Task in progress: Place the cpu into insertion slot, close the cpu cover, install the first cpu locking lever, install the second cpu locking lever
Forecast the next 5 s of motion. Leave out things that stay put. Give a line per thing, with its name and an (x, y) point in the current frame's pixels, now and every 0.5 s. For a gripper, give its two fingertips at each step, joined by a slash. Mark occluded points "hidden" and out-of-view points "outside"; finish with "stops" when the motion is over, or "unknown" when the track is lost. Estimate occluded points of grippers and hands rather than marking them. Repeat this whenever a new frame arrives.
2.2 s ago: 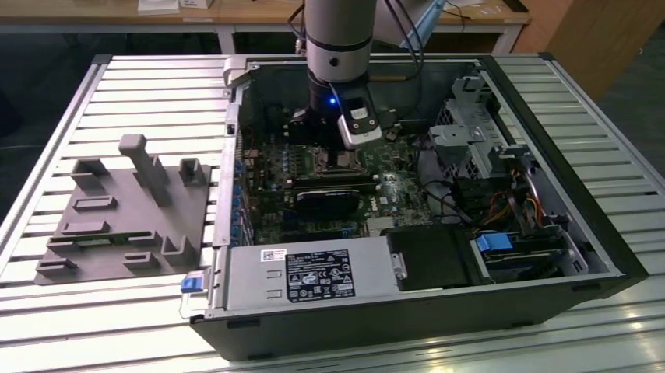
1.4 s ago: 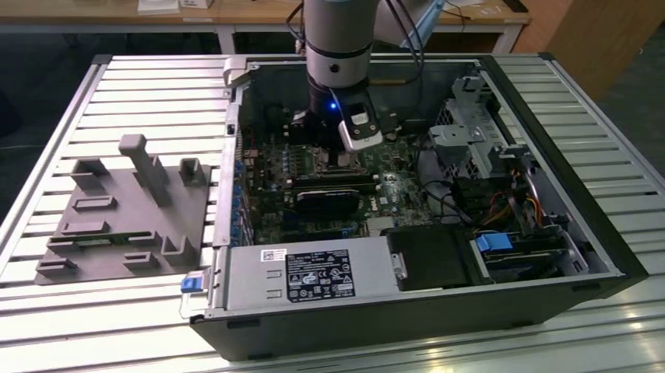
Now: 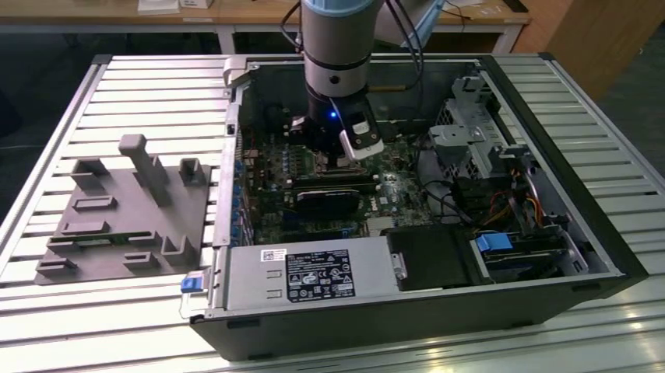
gripper: (334, 164)/(334, 164) (332, 166)/(332, 166) (331, 168)/(331, 168) (330, 169)/(330, 168) (329, 171)/(328, 171) (327, 171)/(327, 171) (327, 171)/(326, 171) (325, 170)/(324, 170) stops

